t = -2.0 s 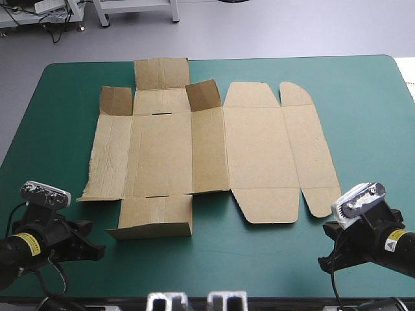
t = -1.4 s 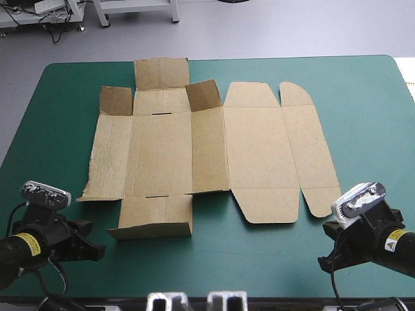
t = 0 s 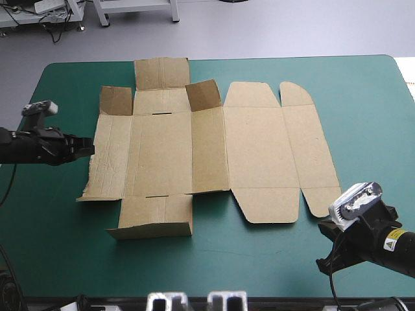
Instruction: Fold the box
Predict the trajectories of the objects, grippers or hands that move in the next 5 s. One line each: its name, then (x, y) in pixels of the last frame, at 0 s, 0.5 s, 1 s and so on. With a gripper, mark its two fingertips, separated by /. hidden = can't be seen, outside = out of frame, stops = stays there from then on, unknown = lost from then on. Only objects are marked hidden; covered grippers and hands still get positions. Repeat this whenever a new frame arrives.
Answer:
brown cardboard box: (209, 148) (209, 148) (209, 148) (209, 148) (219, 149) (222, 160) (212, 184) (213, 211) (198, 206) (199, 202) (197, 199)
left gripper: (94, 148)/(94, 152) (91, 154)/(76, 165) (100, 165)/(92, 175) (123, 162)/(118, 167) (131, 152)/(127, 157) (141, 135)/(139, 139) (157, 110)/(156, 115) (177, 132)/(177, 137) (178, 130)/(178, 135) (174, 123)/(173, 128) (171, 119)/(170, 124)
right gripper: (318, 225)/(320, 222) (316, 225)/(318, 222) (316, 225)/(318, 222) (316, 227)/(318, 223) (316, 227)/(318, 224) (319, 207)/(322, 204) (328, 163)/(331, 159) (318, 106)/(320, 102) (310, 81)/(313, 77) (295, 80)/(297, 77) (285, 86)/(287, 83)

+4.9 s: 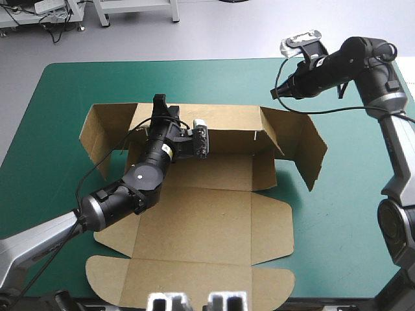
brown cardboard box: (199, 200) (191, 192) (184, 187) (182, 188) (182, 190) (182, 193) (184, 196) (185, 200) (185, 201) (186, 202) (190, 205)
left gripper: (172, 121)/(172, 125) (165, 114)/(164, 118) (158, 111)/(158, 115) (157, 111)/(156, 116) (158, 114)/(158, 119) (160, 118)/(159, 123) (162, 122)/(161, 126) (164, 125)/(163, 129) (164, 127)/(163, 132) (164, 130)/(164, 135) (168, 135)/(169, 145)
right gripper: (287, 84)/(289, 80) (275, 96)/(277, 93) (265, 105)/(267, 102) (259, 132)/(260, 129) (255, 148)/(255, 144) (250, 154)/(251, 151) (239, 152)/(241, 148) (230, 150)/(232, 146) (231, 153)/(234, 149) (240, 148)/(244, 141) (242, 146)/(248, 139)

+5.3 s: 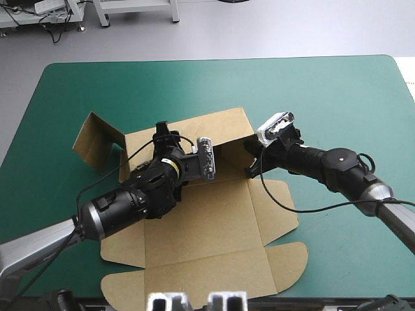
brown cardboard box: (192, 207) (193, 210) (204, 216) (230, 223) (230, 218) (238, 203) (233, 199) (234, 193) (240, 144) (243, 131) (243, 135)
left gripper: (170, 138)/(171, 150) (172, 153)/(176, 170) (147, 156)/(153, 169) (126, 153)/(130, 159) (94, 138)/(95, 141) (86, 143)/(86, 147) (87, 145)/(88, 149) (87, 146)/(88, 150) (86, 132)/(87, 135) (117, 125)/(117, 128) (126, 117)/(127, 120)
right gripper: (244, 145)/(250, 139) (244, 145)/(250, 138) (255, 147)/(261, 140) (284, 150)/(292, 144) (279, 140)/(286, 136) (261, 111)/(272, 113) (256, 123)/(268, 122) (254, 129)/(264, 127) (284, 72)/(295, 73) (295, 54)/(305, 56) (287, 60)/(298, 63)

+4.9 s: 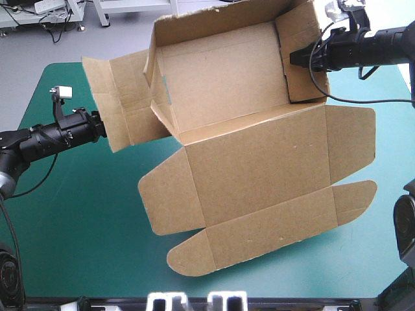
brown cardboard box: (242, 133) (245, 141) (250, 154) (238, 149) (228, 149) (217, 152) (214, 155) (214, 158) (217, 171) (213, 196) (213, 199)
left gripper: (126, 117)/(126, 121) (127, 116)/(128, 119) (160, 115)/(161, 118) (158, 106)/(159, 111) (148, 105)/(149, 110) (142, 106)/(143, 112) (143, 109)/(139, 120) (143, 117)/(131, 133) (148, 129)/(135, 141) (155, 147)/(140, 152) (162, 145)/(147, 149)
right gripper: (290, 58)/(300, 61) (280, 65)/(291, 68) (272, 76)/(283, 78) (263, 79)/(273, 80) (256, 79)/(266, 80) (247, 81)/(256, 82) (239, 83)/(249, 84) (238, 85)/(248, 86) (243, 102)/(253, 103) (247, 133)/(256, 132) (251, 140)/(261, 138)

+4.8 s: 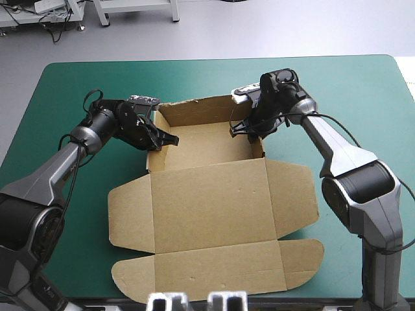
brown cardboard box: (213, 199) (213, 200) (214, 200) (215, 200) (215, 200) (215, 200) (215, 200) (221, 198) (303, 175) (359, 158) (355, 157)
left gripper: (161, 145)/(147, 149) (163, 145)/(149, 150) (173, 148)/(165, 152) (168, 152)/(164, 156) (135, 158)/(132, 162) (114, 175)/(112, 179) (104, 202)/(103, 206) (95, 227)/(95, 231) stops
right gripper: (251, 140)/(261, 137) (250, 141)/(261, 139) (243, 142)/(251, 141) (240, 137)/(247, 136) (246, 119)/(255, 118) (249, 117)/(259, 115) (250, 129)/(260, 126) (258, 138)/(267, 136) (348, 124)/(354, 123) (409, 107)/(414, 107) outside

